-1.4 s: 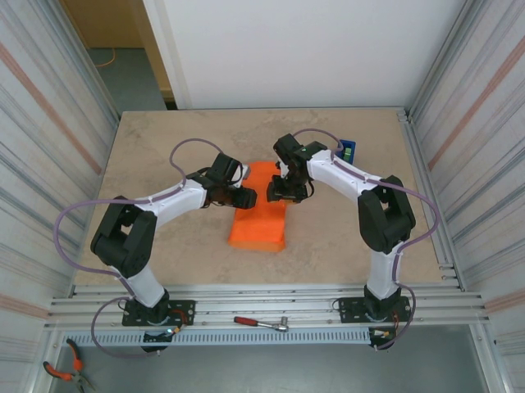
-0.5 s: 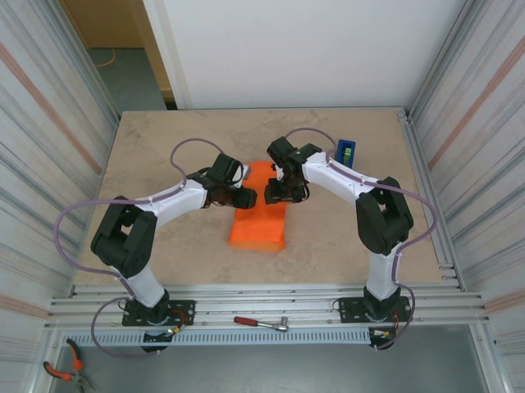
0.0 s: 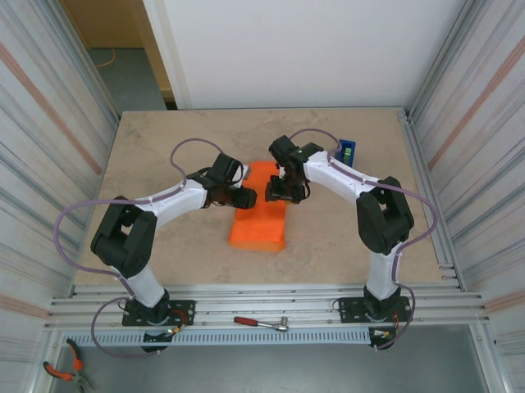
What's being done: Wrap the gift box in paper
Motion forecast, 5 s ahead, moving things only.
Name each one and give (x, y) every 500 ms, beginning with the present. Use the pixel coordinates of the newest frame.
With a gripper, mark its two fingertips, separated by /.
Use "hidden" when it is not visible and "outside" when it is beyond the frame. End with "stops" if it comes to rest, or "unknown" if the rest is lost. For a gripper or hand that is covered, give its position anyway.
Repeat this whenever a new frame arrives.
robot's left gripper: (240, 199)/(253, 202) (242, 198)/(255, 201) (243, 198)/(255, 201) (243, 198)/(255, 201) (245, 197)/(257, 200) (245, 197)/(257, 200) (245, 197)/(257, 200) (245, 197)/(257, 200) (245, 197)/(257, 200) (245, 197)/(257, 200) (227, 192)/(244, 192)
robot's right gripper: (272, 200)/(286, 202) (275, 199)/(288, 202) (276, 198)/(288, 202) (275, 200)/(289, 202) (280, 204)/(300, 203) (285, 201)/(305, 201) (294, 198)/(294, 198) (293, 203)/(293, 203) (292, 208)/(293, 209) (290, 210)/(291, 210) (287, 194)/(288, 194)

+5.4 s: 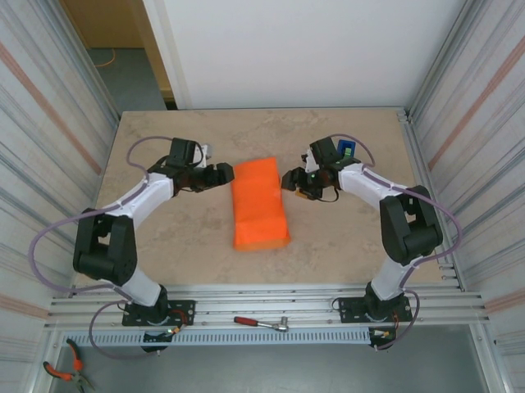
gift box in orange paper: (259, 203) (258, 201) (256, 196) (256, 196) (257, 190) (258, 184) stops
robot's left gripper: (215, 181)/(233, 176) (236, 183)/(248, 178) (220, 173)/(237, 168) (215, 216)/(234, 212) (227, 215)/(245, 212) (230, 197)/(249, 196) (228, 207)/(249, 207) stops
robot's right gripper: (282, 187)/(295, 192) (269, 181)/(281, 186) (277, 174)/(292, 181) (274, 217)/(291, 221) (277, 197)/(292, 202) (277, 187)/(294, 195) (273, 156)/(288, 169) (259, 136)/(269, 152) (254, 127)/(262, 144) (281, 172)/(294, 182) (276, 204)/(291, 208)

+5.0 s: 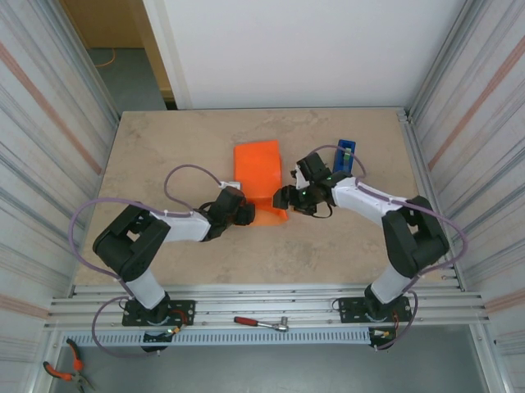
robot's left gripper: (229, 207)/(249, 208) (230, 207)/(250, 208) (231, 206)/(246, 206) (243, 211)/(243, 211) (237, 219)/(239, 219) (228, 212)/(245, 214) (234, 214)/(244, 214) (234, 212)/(244, 213) (228, 213)/(241, 211) (231, 219)/(235, 218) (230, 218)/(237, 217)
robot's right gripper: (275, 205)/(291, 208) (279, 207)/(289, 209) (282, 208)/(289, 209) (284, 209)/(285, 209) (277, 217)/(289, 219) (276, 209)/(290, 212) (277, 213)/(280, 213) (280, 215)/(281, 215) (277, 218)/(278, 218) (268, 213)/(294, 218) (272, 212)/(296, 216)

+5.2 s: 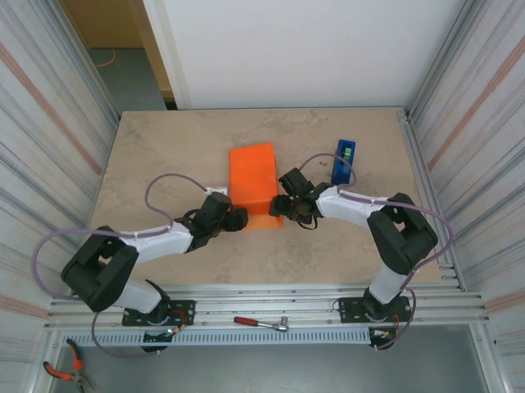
robot's left gripper: (222, 214)/(243, 213) (218, 199)/(244, 205) (219, 203)/(245, 210) (221, 201)/(247, 207) (223, 203)/(248, 208) (224, 203)/(249, 209) (224, 203)/(248, 209) (225, 200)/(251, 206) (229, 194)/(254, 203) (229, 193)/(252, 206) (228, 194)/(250, 207)
robot's right gripper: (275, 210)/(296, 215) (273, 208)/(293, 212) (275, 207)/(292, 210) (276, 206)/(290, 209) (278, 205)/(283, 206) (277, 205)/(282, 206) (279, 205)/(279, 205) (280, 206)/(280, 206) (280, 207)/(281, 207) (278, 207)/(285, 208) (281, 209)/(288, 210)

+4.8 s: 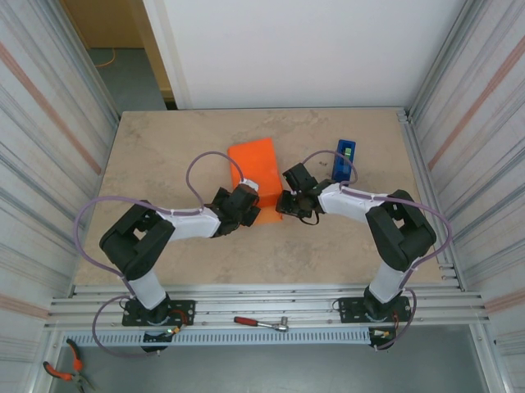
robot's left gripper: (228, 194)/(250, 207) (228, 195)/(250, 208) (229, 195)/(251, 208) (230, 195)/(252, 208) (219, 181)/(245, 189) (211, 178)/(235, 179) (224, 180)/(246, 183) (228, 181)/(249, 185) stops
robot's right gripper: (280, 207)/(289, 209) (280, 209)/(281, 210) (271, 203)/(271, 203) (260, 202)/(266, 205) (265, 198)/(274, 202) (280, 209)/(281, 209) (268, 205)/(269, 205) (266, 211)/(267, 211) (274, 210)/(275, 210) (283, 212)/(283, 212) (273, 206)/(274, 207)

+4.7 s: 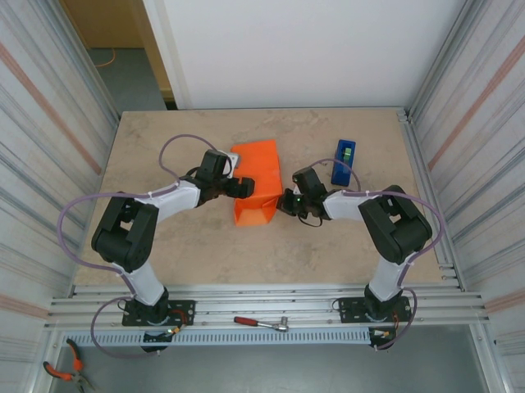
robot's left gripper: (229, 181)/(251, 186) (224, 178)/(249, 182) (203, 198)/(227, 195) (221, 213)/(222, 213) (239, 215)/(239, 215) (244, 209)/(245, 209) (249, 203)/(249, 203) (257, 207)/(257, 207) (230, 183)/(241, 182) (225, 170)/(240, 167) (234, 182)/(249, 179)
robot's right gripper: (278, 205)/(278, 205) (270, 209)/(270, 209) (269, 211)/(269, 211) (269, 212)/(269, 212) (268, 211)/(269, 212) (268, 212)/(269, 212) (267, 212)/(267, 212) (267, 212)/(267, 212) (273, 214)/(273, 214) (296, 204)/(297, 204) (292, 209)/(293, 209)

